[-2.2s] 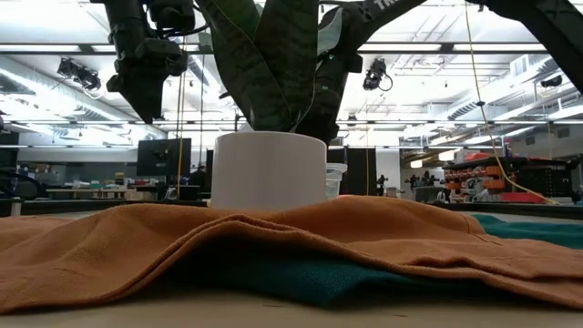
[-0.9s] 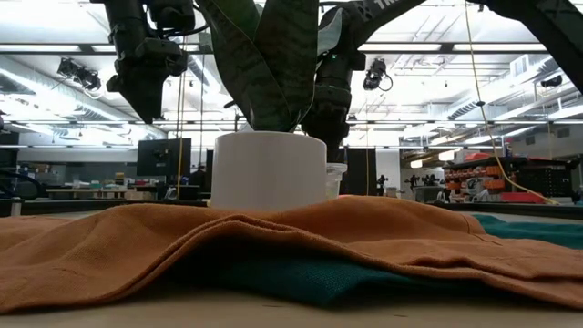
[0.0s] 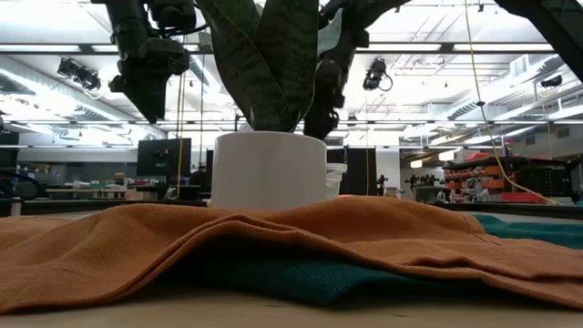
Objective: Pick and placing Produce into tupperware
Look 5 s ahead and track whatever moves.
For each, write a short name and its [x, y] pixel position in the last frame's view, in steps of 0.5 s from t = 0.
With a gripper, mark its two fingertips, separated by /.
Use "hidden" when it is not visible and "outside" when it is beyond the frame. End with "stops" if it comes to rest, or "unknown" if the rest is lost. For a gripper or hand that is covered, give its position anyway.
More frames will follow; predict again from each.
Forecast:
robot's left gripper: [156, 123]/[164, 118] [187, 114]/[195, 108] [227, 116]/[236, 104] [243, 103]/[249, 96] [212, 153]/[222, 151] [221, 172]/[233, 173] [216, 187]/[224, 187] [219, 194]/[226, 195] [221, 194]/[227, 195] [219, 198]/[226, 199] [219, 208]/[226, 207]
robot's right gripper: [306, 139]/[308, 148] [328, 107]/[336, 116] [346, 95]/[353, 106] [345, 93]/[352, 104] [342, 90]/[349, 101] [340, 89]/[348, 101] [339, 85]/[346, 98] [336, 85]/[343, 97] stops

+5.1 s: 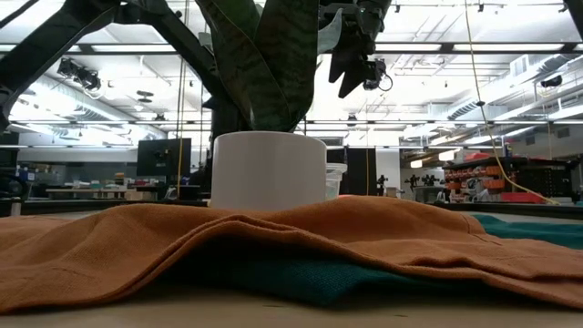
yellow toy produce: hidden hidden [210, 179] [222, 159] [240, 131] hidden hidden hidden hidden hidden hidden
robot's left gripper: [219, 208]/[226, 207] [222, 207]/[226, 207] [210, 198]/[215, 197] [219, 160]/[224, 156] [245, 135]/[248, 127] [275, 122]/[279, 110] [278, 141]/[283, 130] [272, 167]/[274, 161] [278, 183]/[280, 179] [272, 184]/[281, 185] [278, 184]/[289, 184]
robot's right gripper: [332, 84]/[339, 96] [331, 84]/[339, 96] [332, 84]/[339, 97] [359, 94]/[366, 103] [393, 57]/[402, 64] [418, 30]/[428, 37] [422, 56]/[431, 62] [426, 85]/[435, 89] [427, 68]/[437, 74] [429, 62]/[440, 69] [429, 62]/[440, 69]

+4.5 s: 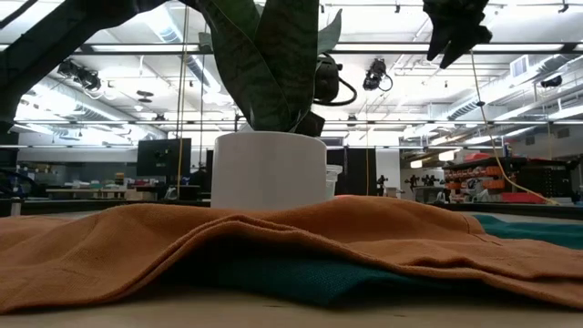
robot's left gripper: [272, 184]/[281, 185] [278, 184]/[289, 184] [279, 179]/[293, 178] [269, 149]/[285, 144] [235, 147]/[255, 144] [235, 149]/[254, 146] [237, 160]/[257, 157] [234, 173]/[263, 168] [232, 188]/[265, 186] stops

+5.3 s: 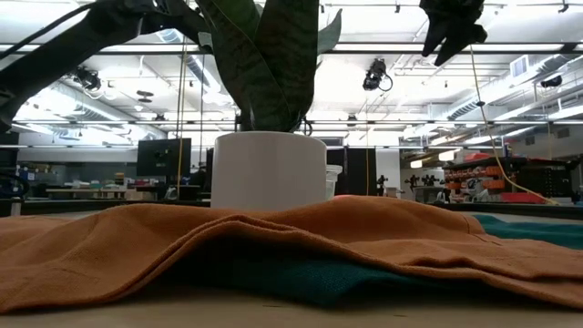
orange toy produce: hidden hidden hidden hidden hidden hidden hidden [298, 128] [301, 133] [304, 139] hidden
robot's left gripper: [232, 194]/[267, 190] [230, 203]/[263, 203] [236, 205]/[266, 203] [240, 205]/[262, 204] [242, 204]/[261, 203] [248, 183]/[265, 181] [261, 143]/[276, 136] [281, 134]/[290, 127] [295, 137]/[305, 131] [289, 138]/[301, 131] [284, 168]/[295, 166]

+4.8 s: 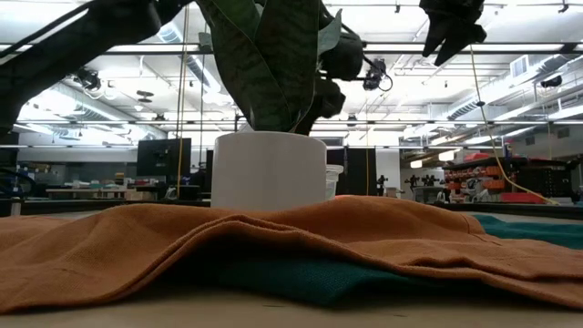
robot's left gripper: [284, 161]/[295, 157] [284, 172]/[294, 169] [282, 176]/[293, 174] [282, 176]/[294, 174] [277, 147]/[288, 143] [272, 144]/[284, 140] [286, 146]/[299, 142] [278, 148]/[290, 145] [265, 161]/[274, 160] [279, 177]/[290, 175] [274, 181]/[286, 179]

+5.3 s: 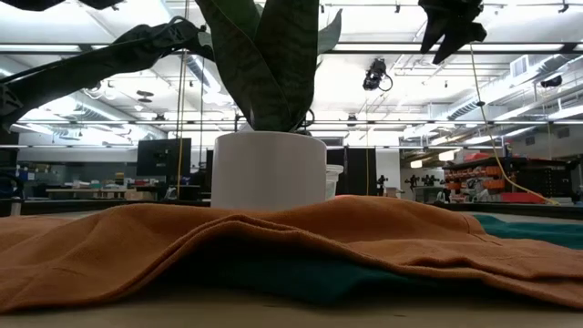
robot's left gripper: [272, 181]/[283, 179] [272, 182]/[294, 177] [270, 194]/[296, 190] [269, 197]/[295, 196] [262, 203]/[287, 202] [266, 203]/[289, 201] [271, 203]/[291, 200] [267, 203]/[287, 200] [270, 209]/[290, 205] [274, 208]/[291, 205] [278, 208]/[289, 206]

